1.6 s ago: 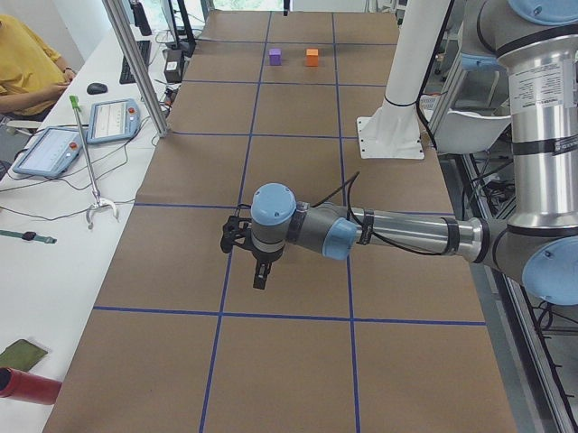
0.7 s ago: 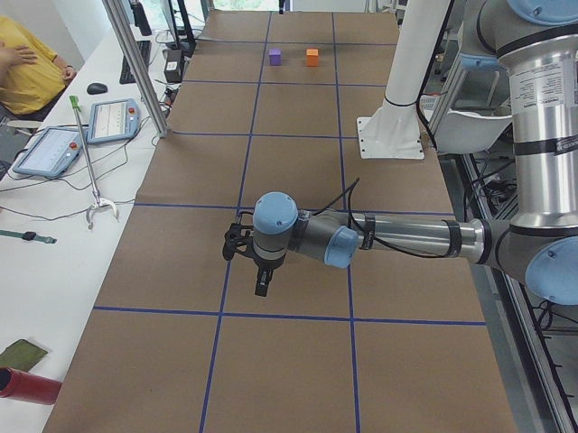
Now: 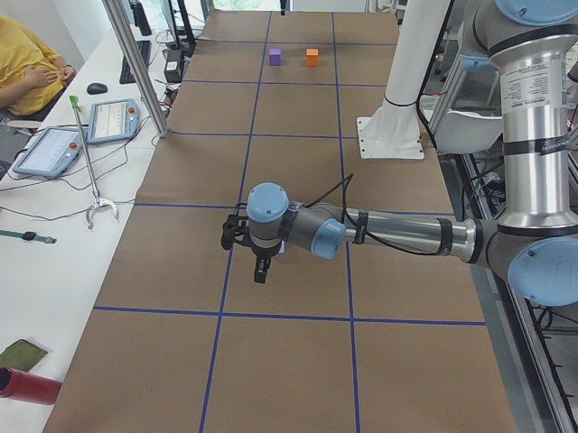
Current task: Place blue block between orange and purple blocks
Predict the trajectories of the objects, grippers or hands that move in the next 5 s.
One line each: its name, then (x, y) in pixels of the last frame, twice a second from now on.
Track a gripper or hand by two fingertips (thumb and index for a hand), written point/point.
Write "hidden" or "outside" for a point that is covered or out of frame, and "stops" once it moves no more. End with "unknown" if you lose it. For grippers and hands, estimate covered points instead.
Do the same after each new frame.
light blue block: (275, 241) (275, 241) (275, 241) (275, 241) (275, 235) (275, 229) (276, 194) (279, 152) (284, 139) (290, 126) (294, 118)
hand on the left: (49, 69)/(59, 73) (54, 71)/(63, 74) (58, 72)/(67, 75) (63, 73)/(71, 77) (61, 74)/(69, 77) stops
robot's left gripper: (262, 277)/(268, 248) (267, 247)/(268, 222) (276, 243)/(275, 221) (272, 249)/(272, 228) (273, 252)/(274, 231) (275, 246)/(276, 233) (272, 206)/(273, 194) (286, 146)/(287, 137) (293, 121)/(295, 114) (294, 124)/(294, 116) (291, 122)/(291, 109)

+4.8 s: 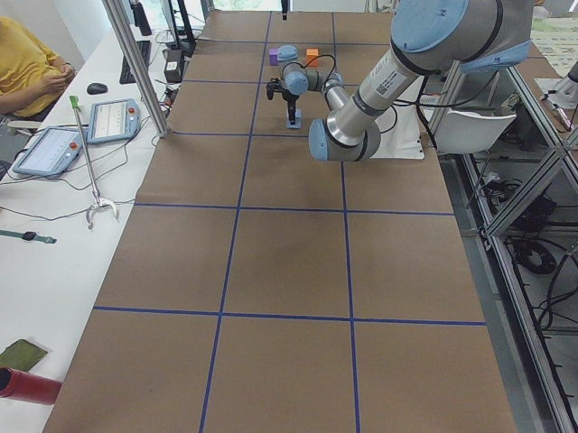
robot's left gripper: (293, 125)/(294, 112) (282, 117)/(282, 103) (278, 143)/(280, 126) (270, 178)/(275, 159) (265, 197)/(272, 176) stops
robot's right gripper: (285, 19)/(284, 13) (282, 23)/(280, 17) (275, 46)/(275, 40) (278, 75)/(280, 68) (283, 89)/(287, 81) (287, 99)/(290, 90) (290, 112)/(292, 102) (293, 118)/(293, 107) (293, 121)/(293, 110) (293, 124)/(293, 114) (290, 112)/(290, 106)

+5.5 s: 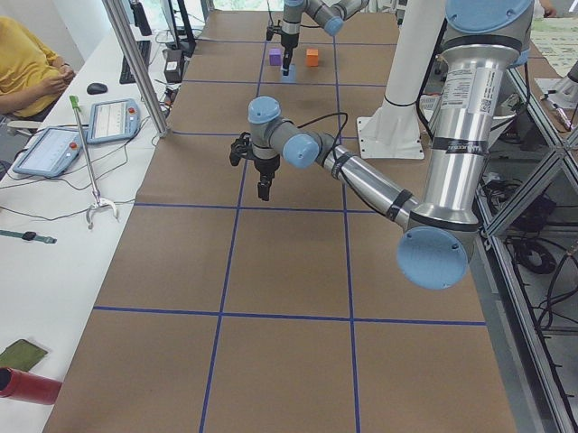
light blue block: (288, 74) (293, 58) (294, 50) (294, 49) (294, 53) (294, 57) stops
robot's right gripper: (287, 75)/(288, 69) (291, 58)/(292, 53) (292, 48)/(292, 43) (291, 52)/(291, 47) (291, 55)/(291, 50) (292, 59)/(292, 54) (293, 59)/(294, 55) (295, 59)/(295, 54) (293, 59)/(295, 52) (288, 49)/(290, 42) (283, 24)/(284, 18)

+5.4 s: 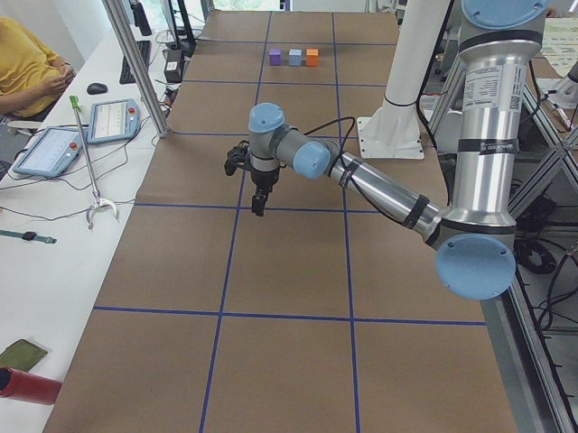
robot's left gripper: (259, 216)/(268, 194) (252, 252)/(262, 226) (247, 274)/(256, 245) (250, 287)/(258, 257) (252, 291)/(259, 260) (252, 291)/(259, 261) (252, 289)/(260, 259) (254, 286)/(261, 255) (255, 284)/(262, 254) (253, 277)/(262, 247) (253, 273)/(262, 243)

